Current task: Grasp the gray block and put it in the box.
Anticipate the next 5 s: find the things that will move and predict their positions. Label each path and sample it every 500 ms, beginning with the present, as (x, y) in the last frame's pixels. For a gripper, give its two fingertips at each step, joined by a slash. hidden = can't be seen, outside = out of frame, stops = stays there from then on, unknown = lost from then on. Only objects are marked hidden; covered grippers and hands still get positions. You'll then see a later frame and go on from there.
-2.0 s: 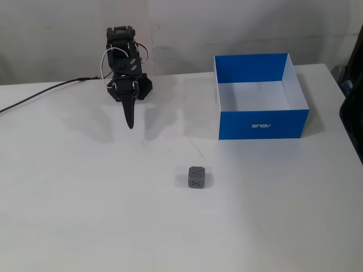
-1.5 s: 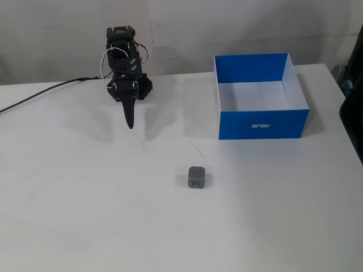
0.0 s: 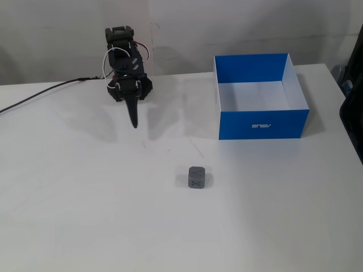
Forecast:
black gripper: (136, 128)/(136, 126) (149, 126)/(148, 125) (156, 119)/(154, 119) (168, 122)/(166, 121) (179, 127)/(177, 126) (186, 133)/(185, 131) (194, 138)/(193, 137) (195, 146)/(194, 144) (192, 150)/(192, 148) (190, 151)/(189, 149) (190, 156)/(190, 154)

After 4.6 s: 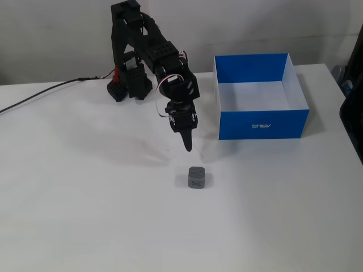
gray block: (197, 177) (197, 177) (197, 177) (197, 177) (197, 177) (197, 177) (197, 177) (197, 177) (197, 176) (198, 175) (208, 154)
black gripper: (189, 151)/(189, 150) (191, 157)/(191, 156) (193, 164)/(193, 162) (195, 172)/(194, 168) (194, 178)/(195, 166) (193, 179)/(197, 165) (192, 184)/(196, 169) (191, 189)/(196, 173) (193, 188)/(197, 174) (195, 187)/(198, 174) (209, 164)/(207, 155)

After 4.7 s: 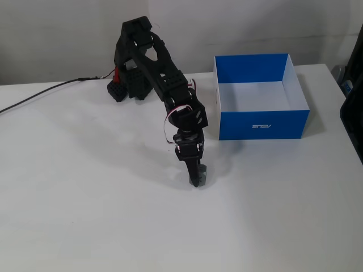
gray block: (198, 175) (215, 140) (232, 105) (246, 76) hidden hidden hidden hidden hidden hidden hidden
black gripper: (196, 187)/(198, 175) (217, 149)/(214, 141) (237, 111)/(229, 108) (253, 81)/(241, 82) (249, 83)/(240, 84) (246, 84)/(240, 85) (230, 91)/(227, 92) (167, 119)/(166, 119) (117, 139)/(118, 138) (124, 130)/(125, 129) (131, 132)/(131, 130)

